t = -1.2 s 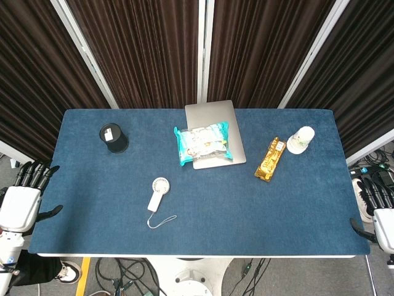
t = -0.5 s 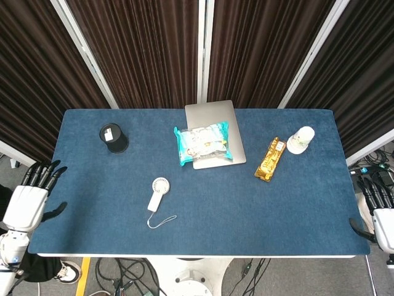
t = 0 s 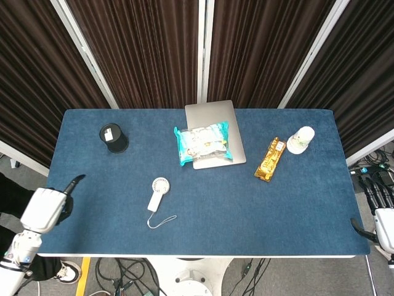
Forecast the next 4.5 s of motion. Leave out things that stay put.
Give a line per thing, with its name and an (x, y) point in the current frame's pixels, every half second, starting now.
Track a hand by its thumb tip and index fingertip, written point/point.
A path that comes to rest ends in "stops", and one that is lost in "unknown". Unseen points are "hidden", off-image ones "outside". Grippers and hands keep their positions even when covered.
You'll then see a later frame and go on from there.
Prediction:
left robot hand: (71, 199)/(85, 176) (108, 217)/(126, 197) (128, 222)/(147, 205) (136, 216)/(154, 200) (140, 213)/(156, 197) (141, 211)/(157, 195) (141, 211)/(157, 194) (140, 210)/(156, 194) (133, 203)/(150, 184) (88, 192)/(93, 163)

